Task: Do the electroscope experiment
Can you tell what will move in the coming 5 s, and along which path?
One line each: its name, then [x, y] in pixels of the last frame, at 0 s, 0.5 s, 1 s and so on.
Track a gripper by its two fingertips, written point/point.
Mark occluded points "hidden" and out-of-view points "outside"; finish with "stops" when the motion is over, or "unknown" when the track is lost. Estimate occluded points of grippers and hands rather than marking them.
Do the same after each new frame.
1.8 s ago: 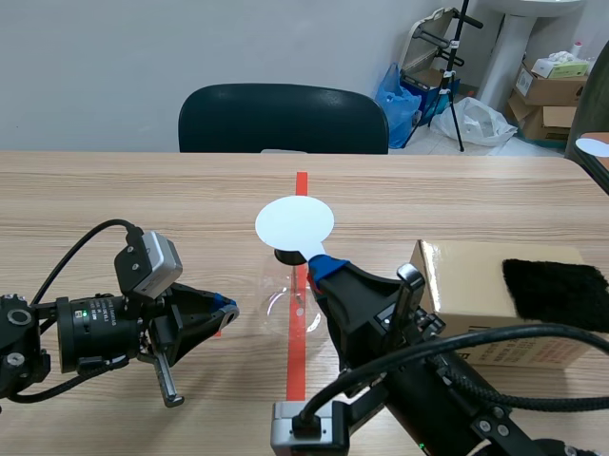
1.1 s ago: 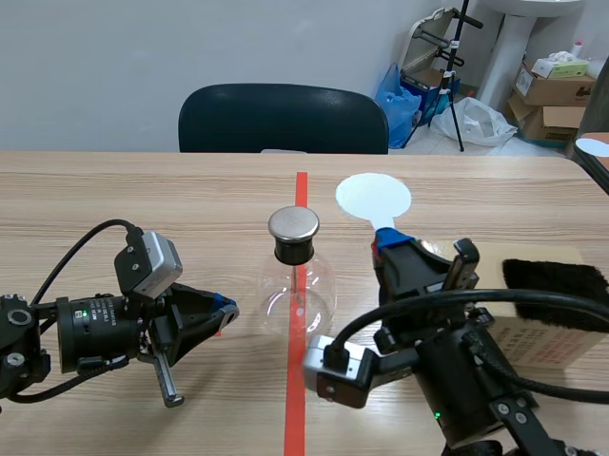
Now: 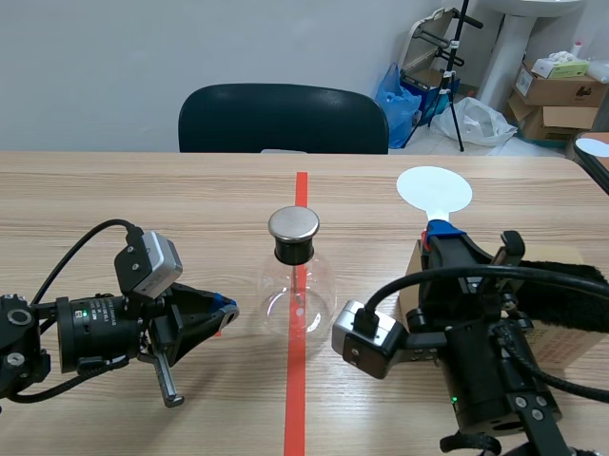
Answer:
white plastic paddle: [435, 201] [435, 201] [435, 201] [435, 201] [435, 201] [437, 202] [448, 207] [460, 212] [474, 225] [494, 251] [487, 283]
robot's left gripper: [238, 311]/[238, 311] [238, 311]/[238, 311] [238, 311]/[238, 311] [238, 311]/[238, 311] [238, 311]/[238, 311] [238, 311]/[238, 311] [238, 311]/[238, 311] [238, 311]/[238, 311] [230, 314]/[230, 314] [180, 331]/[180, 331] [137, 355]/[137, 355]
robot's right gripper: [434, 237]/[434, 236] [434, 237]/[434, 236] [433, 237]/[434, 236] [433, 237]/[434, 236] [433, 237]/[434, 236] [433, 237]/[434, 236] [433, 237]/[434, 236] [441, 242]/[441, 240] [480, 261]/[481, 260] [500, 290]/[500, 289] [492, 315]/[493, 314]

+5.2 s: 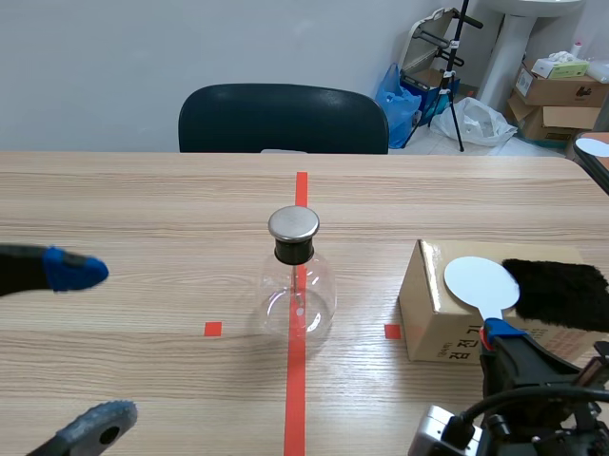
robot's left gripper: [110, 294]/[128, 399] [104, 269]/[132, 415] stops
robot's right gripper: [490, 335]/[490, 333] [474, 328]/[475, 327] [487, 327]/[488, 326] [472, 354]/[508, 299] [469, 359]/[512, 292] stops

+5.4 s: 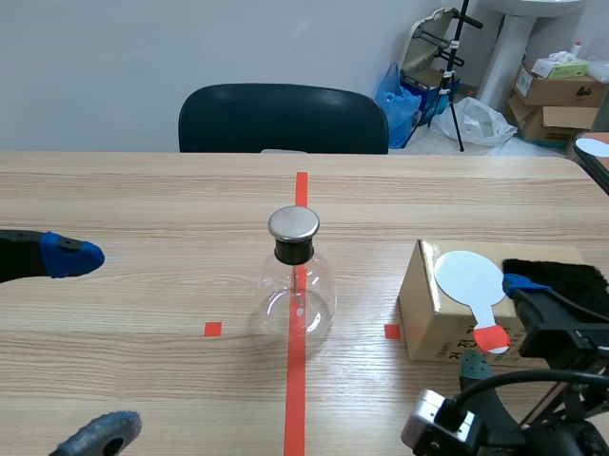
robot's left gripper: [104, 269]/[132, 415] [104, 269]/[132, 415] [104, 269]/[132, 415] [104, 269]/[132, 415] [104, 269]/[132, 415] [104, 269]/[132, 415] [104, 269]/[132, 416] [90, 254]/[130, 380] [69, 132]/[172, 222] [64, 127]/[170, 214] [64, 127]/[170, 214]
robot's right gripper: [468, 359]/[510, 292] [468, 359]/[510, 292] [470, 359]/[512, 292] [472, 361]/[514, 294] [480, 360]/[524, 294] [487, 392]/[542, 324] [518, 400]/outside [468, 293]/[602, 211] [424, 232]/[541, 156] [418, 236]/[533, 159] [418, 236]/[533, 159]

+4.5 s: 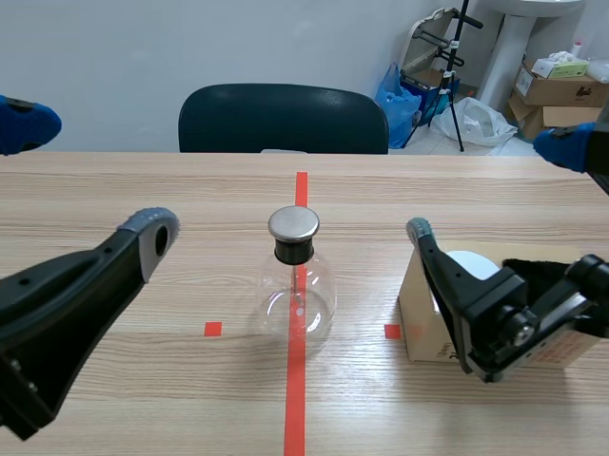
robot's right gripper: [418, 236]/[533, 159] [418, 236]/[533, 159] [418, 236]/[533, 159] [418, 236]/[533, 159] [421, 250]/[532, 174] [420, 250]/[532, 174] [420, 250]/[532, 174] [421, 250]/[532, 174] [421, 252]/[532, 177] stops

